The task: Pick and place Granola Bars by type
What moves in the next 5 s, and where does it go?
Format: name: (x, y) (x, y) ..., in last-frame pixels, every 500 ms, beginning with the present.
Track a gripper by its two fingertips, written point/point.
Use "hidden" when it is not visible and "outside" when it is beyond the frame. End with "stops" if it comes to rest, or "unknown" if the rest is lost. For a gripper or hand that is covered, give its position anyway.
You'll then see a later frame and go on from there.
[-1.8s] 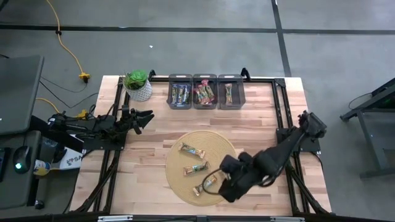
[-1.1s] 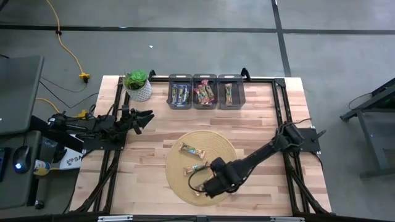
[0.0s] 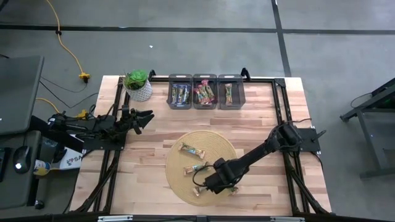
gold and teal granola bar: (229, 180) (229, 180) (228, 180) (223, 176) (210, 159) (201, 139) (197, 126) (222, 79) (234, 54) (233, 70) (233, 91)
robot's right gripper: (225, 182)/(233, 176) (224, 184)/(230, 179) (225, 182)/(229, 179) (224, 176)/(226, 174) (209, 163)/(210, 162) (198, 143)/(199, 141) (193, 126)/(194, 124) (218, 77)/(220, 76) (236, 47)/(238, 46) (229, 72)/(231, 72) (232, 90)/(233, 90)

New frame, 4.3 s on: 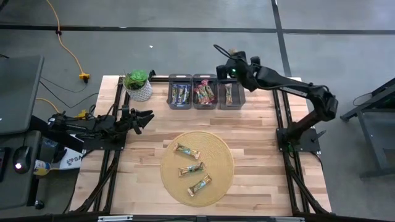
gold and teal granola bar: (233, 55) (233, 91) (233, 92) stops
robot's right gripper: (231, 61)/(233, 60) (231, 85)/(232, 85) (233, 93)/(235, 93) (234, 93)/(236, 92) (229, 91)/(232, 90) (207, 82)/(210, 79) (193, 105)/(196, 96) (177, 124)/(178, 115) (182, 145)/(185, 138) (185, 155)/(188, 149) (189, 156)/(192, 150)

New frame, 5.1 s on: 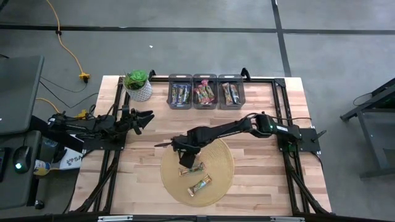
gold and teal granola bar: (187, 151) (187, 151) (187, 151) hidden hidden hidden hidden hidden (146, 162) (137, 151) (151, 117)
robot's right gripper: (189, 156)/(192, 150) (187, 153)/(190, 147) (187, 154)/(189, 150) (184, 157)/(187, 150) (185, 154)/(186, 149) (185, 154)/(186, 151) (182, 156)/(183, 153) (170, 162)/(171, 159) (144, 171)/(143, 168) (139, 157)/(137, 154) (150, 125)/(150, 120)

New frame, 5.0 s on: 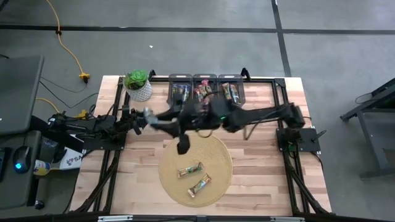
gold and teal granola bar: (151, 117) (205, 51) (233, 29) hidden hidden hidden (226, 93) stops
robot's right gripper: (150, 125)/(150, 120) (196, 63)/(200, 59) (239, 36)/(244, 34) (234, 71)/(237, 70) (228, 93)/(231, 93) (229, 94)/(232, 93) (231, 92)/(234, 91) (230, 91)/(232, 90) (227, 94)/(231, 94) (215, 87)/(220, 85) (207, 80)/(209, 75)

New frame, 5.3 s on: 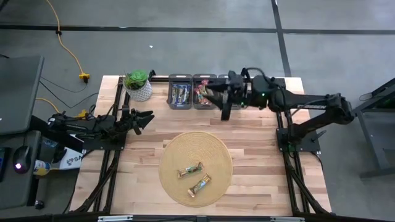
gold and teal granola bar: (190, 170) (190, 170) (190, 170) (190, 170) (190, 170) (190, 170) (190, 170) (189, 170) (189, 170) (185, 170) (165, 167)
robot's right gripper: (202, 95)/(204, 87) (186, 136)/(186, 126) (184, 169)/(182, 161) (193, 174)/(191, 166) (196, 174)/(194, 165) (194, 172)/(191, 163) (192, 175)/(189, 166) (191, 176)/(188, 168) (190, 175)/(189, 169) (188, 173)/(187, 170) (168, 172)/(167, 168)

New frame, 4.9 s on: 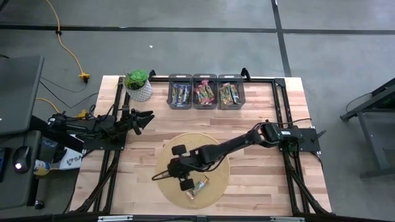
gold and teal granola bar: (172, 171) (138, 148) (151, 94) (199, 44) hidden (233, 64) (230, 76) (230, 86) (231, 95) stops
robot's right gripper: (174, 173)/(173, 169) (140, 158)/(140, 154) (150, 101)/(153, 98) (200, 51)/(204, 49) (238, 52)/(242, 51) (231, 61)/(234, 59) (226, 74)/(228, 72) (226, 88)/(228, 87) (232, 93)/(235, 92) (225, 90)/(232, 87) (208, 82)/(212, 76)

